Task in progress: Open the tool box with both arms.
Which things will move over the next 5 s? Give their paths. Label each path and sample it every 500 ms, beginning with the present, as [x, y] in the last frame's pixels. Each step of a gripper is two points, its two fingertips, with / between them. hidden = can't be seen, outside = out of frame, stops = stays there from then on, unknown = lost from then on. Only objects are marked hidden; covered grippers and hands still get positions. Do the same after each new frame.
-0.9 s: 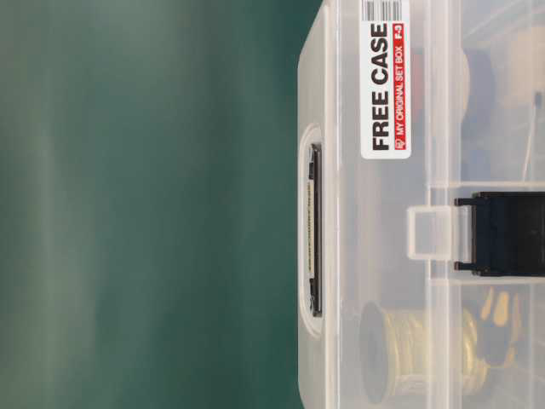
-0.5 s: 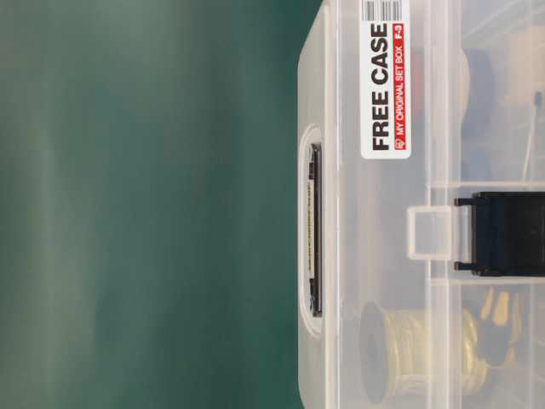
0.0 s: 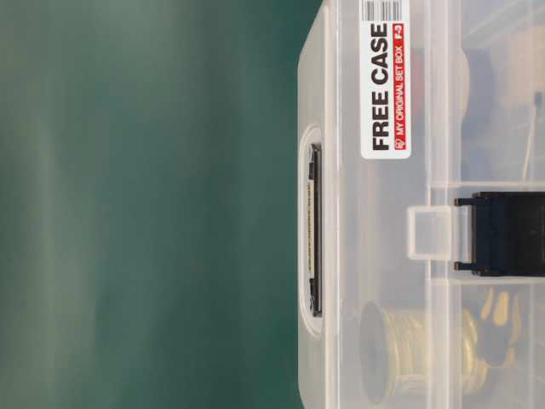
translucent toolbox lid: [364, 223] [364, 222] [364, 222] [343, 222] [313, 222] [280, 222] [264, 222] [265, 219] [270, 221] [274, 228] [277, 227]
right gripper: outside outside outside outside outside [227, 23]/[233, 20] [223, 34]/[230, 31] [221, 47]/[229, 45] [225, 58]/[232, 57] [229, 69]/[236, 68] [231, 66]/[239, 64]

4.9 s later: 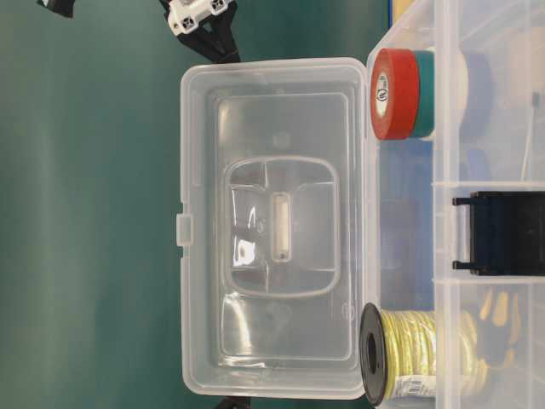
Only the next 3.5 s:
translucent toolbox lid: [275, 228] [289, 226] [300, 225] stops
right gripper: [230, 71]/[238, 69] [236, 44]/[243, 41] [240, 24]/[248, 20] outside outside outside outside outside

